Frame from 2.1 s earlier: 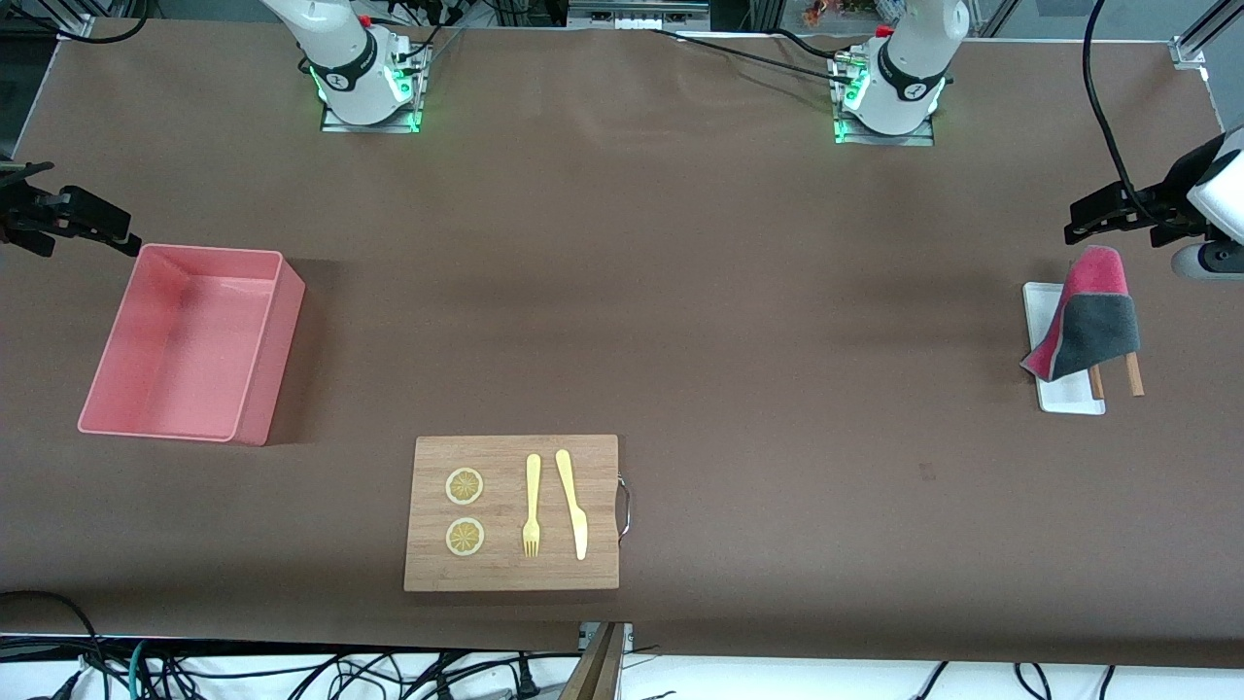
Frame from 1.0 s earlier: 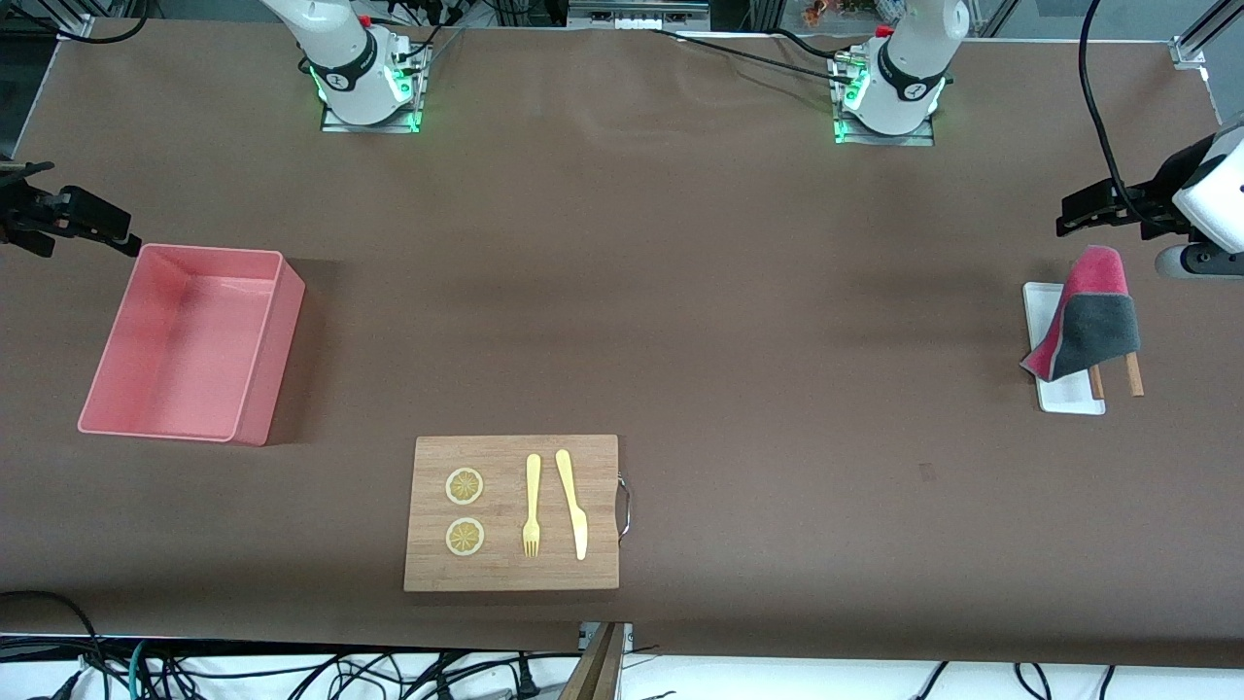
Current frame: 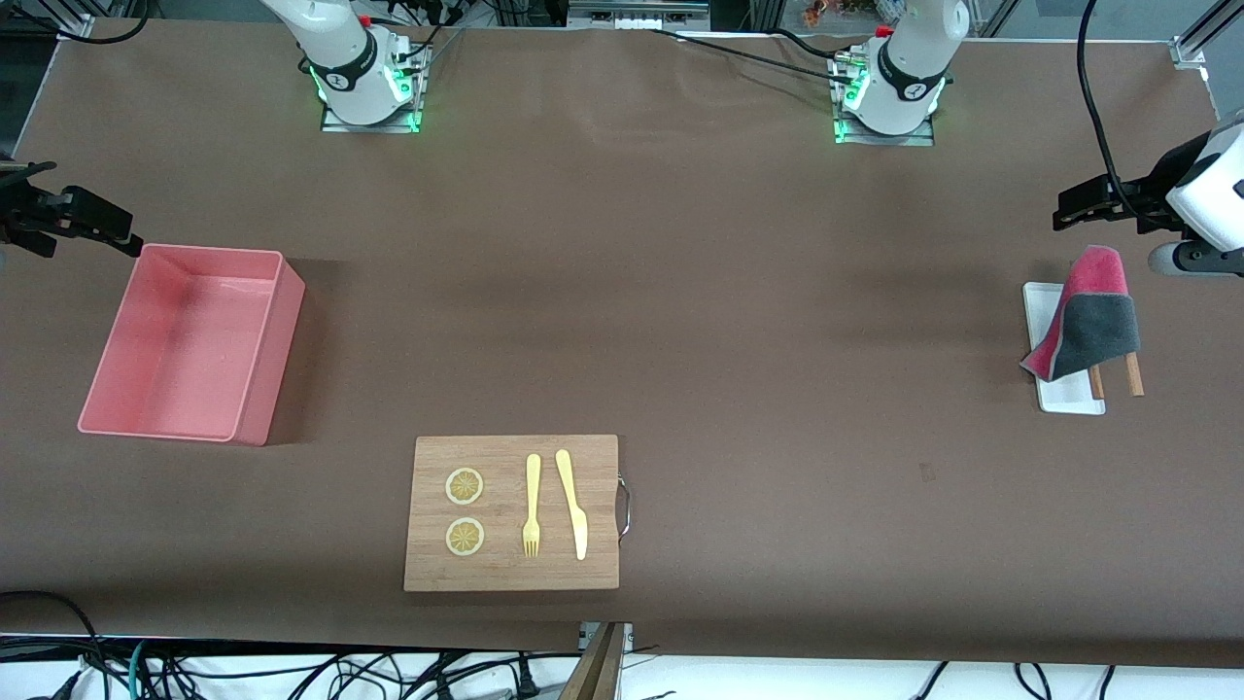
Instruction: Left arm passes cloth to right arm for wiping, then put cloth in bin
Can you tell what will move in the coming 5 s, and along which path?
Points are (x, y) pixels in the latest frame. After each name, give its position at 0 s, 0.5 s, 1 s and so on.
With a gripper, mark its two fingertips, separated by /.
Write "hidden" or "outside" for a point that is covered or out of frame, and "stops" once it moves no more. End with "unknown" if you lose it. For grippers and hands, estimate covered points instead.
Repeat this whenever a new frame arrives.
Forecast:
robot's left gripper: (1057, 222)/(1135, 224) (1057, 222)/(1135, 224) (1057, 223)/(1134, 225) (1084, 243)/(1163, 247) (1145, 282)/(1217, 288) (1165, 318)/(1230, 324) (1130, 332)/(1176, 335) (1124, 332)/(1163, 335) (1121, 333)/(1154, 335) (1122, 334)/(1147, 337) (1125, 334)/(1141, 336)
robot's right gripper: (56, 250)/(136, 250) (57, 250)/(137, 250) (58, 251)/(137, 250) (58, 251)/(137, 251) (57, 251)/(137, 251) (58, 252)/(138, 251) (58, 252)/(138, 251) (58, 252)/(138, 251) (76, 254)/(156, 251) (84, 259)/(163, 256) (101, 265)/(177, 262)

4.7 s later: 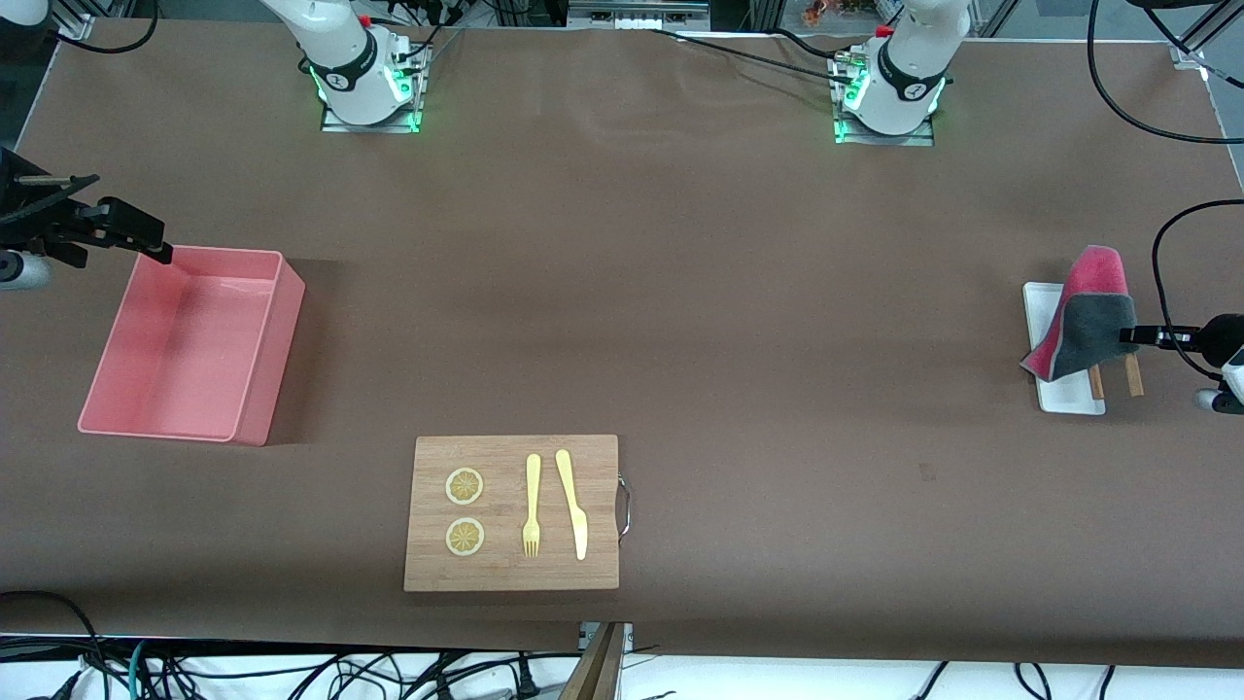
pink and grey cloth: (1087, 317) (1087, 317) (1090, 318) (1070, 320) (936, 316) (802, 311) (651, 313) (542, 312) (535, 300) (537, 303) (527, 300)
robot's left gripper: (1123, 334)/(1144, 336) (1126, 334)/(1139, 336) (1134, 336)/(1135, 336) (1149, 334)/(1151, 334) (1065, 331)/(1066, 332) (855, 314)/(857, 313) (663, 314)/(664, 313) (539, 315)/(540, 314) (523, 315)/(523, 314) stops
robot's right gripper: (88, 260)/(166, 257) (108, 270)/(183, 266) (152, 269)/(223, 276) (238, 284)/(300, 299) (329, 295)/(382, 321) (427, 310)/(472, 343) (485, 315)/(521, 356) (507, 297)/(543, 340) (505, 296)/(528, 323) (517, 309)/(518, 311) (507, 309)/(509, 311)

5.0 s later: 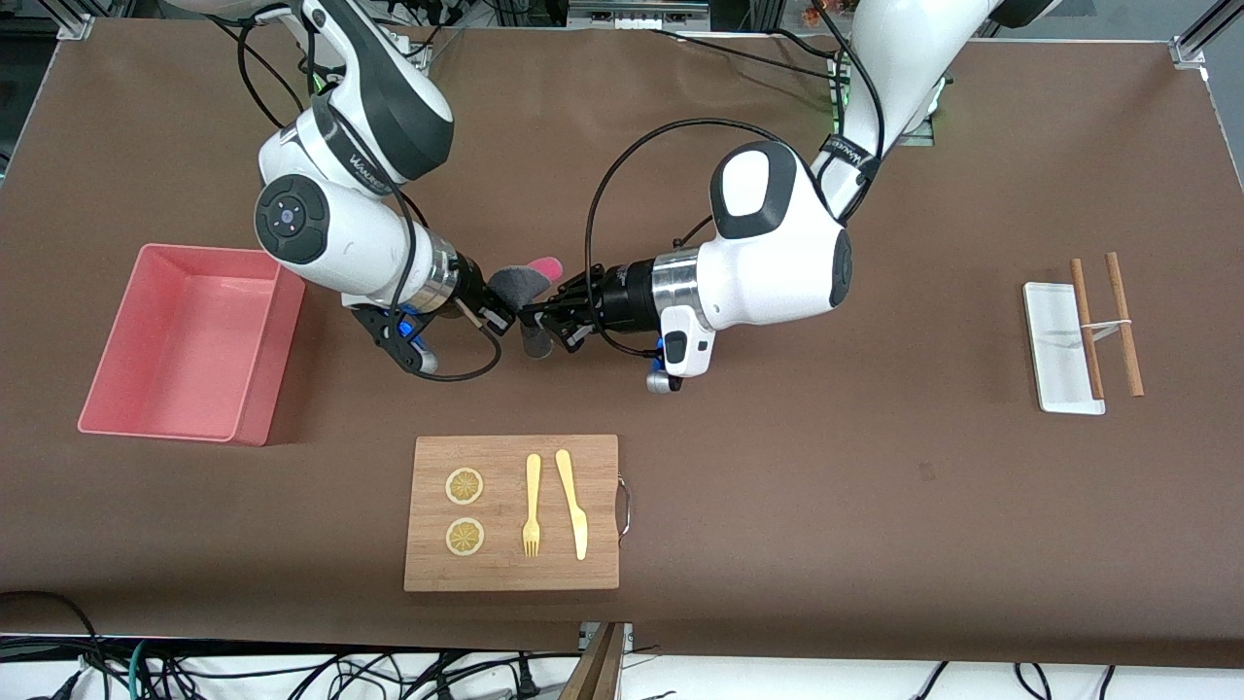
pink and grey cloth: (527, 299) (519, 299) (516, 299) (513, 298) (514, 295) (515, 292) (510, 291) (422, 312) (387, 328) (446, 335) (525, 329)
robot's left gripper: (521, 315)/(522, 314) (520, 314)/(521, 313) (520, 315)/(521, 313) (568, 372)/(583, 338) (727, 365)/(764, 325) (907, 297)/(962, 275) (992, 285)/(1061, 273) (1008, 292)/(1077, 279) (1031, 296)/(1103, 285) stops
robot's right gripper: (507, 310)/(509, 311) (500, 313)/(502, 314) (500, 313)/(502, 315) (497, 312)/(499, 314) (501, 302)/(502, 304) (520, 296)/(522, 297) (496, 296)/(498, 297) (397, 326)/(398, 327) (360, 342)/(362, 343) (423, 346)/(425, 347) (517, 331)/(519, 332)

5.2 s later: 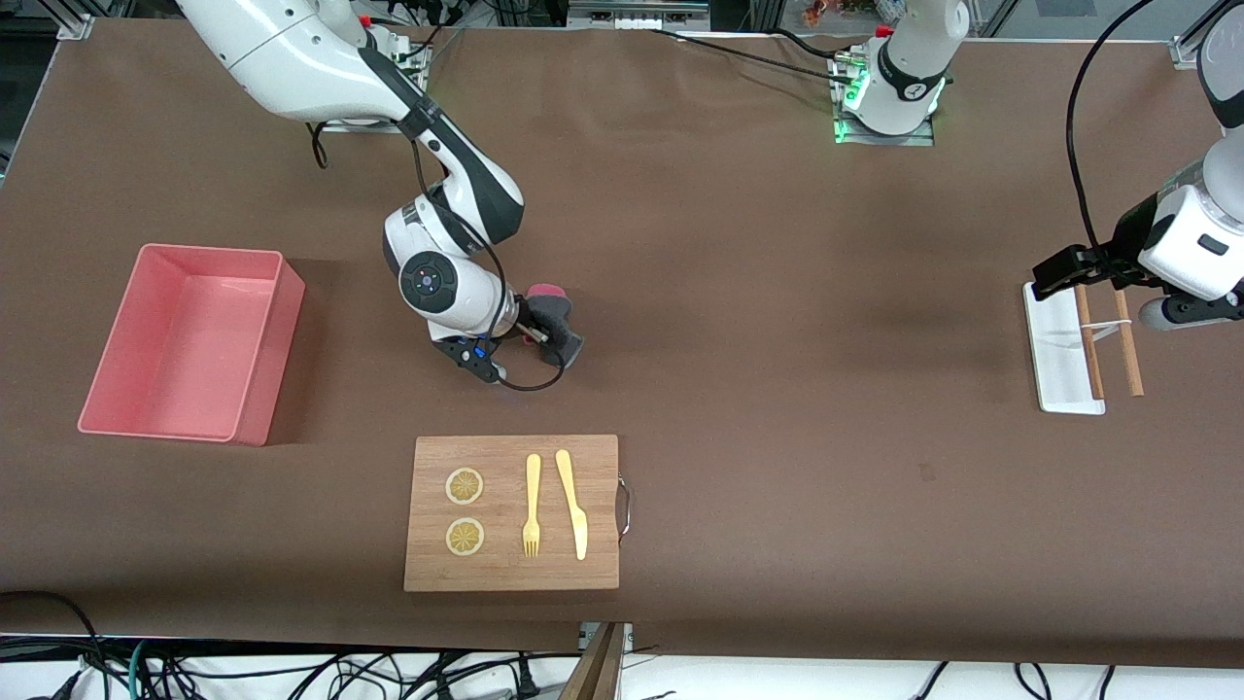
pink and grey cloth: (550, 325) (482, 335) (413, 346) (322, 324) (252, 312) (205, 320) (209, 334) (219, 343) stops
robot's right gripper: (532, 328)/(533, 329) (469, 354)/(470, 355) (380, 363)/(382, 363) (317, 328)/(319, 328) (164, 296)/(166, 296) (152, 314)/(155, 314) (191, 347)/(194, 346) (186, 362)/(207, 358) (105, 340)/(169, 330) (90, 296)/(163, 287) (93, 241)/(173, 229)

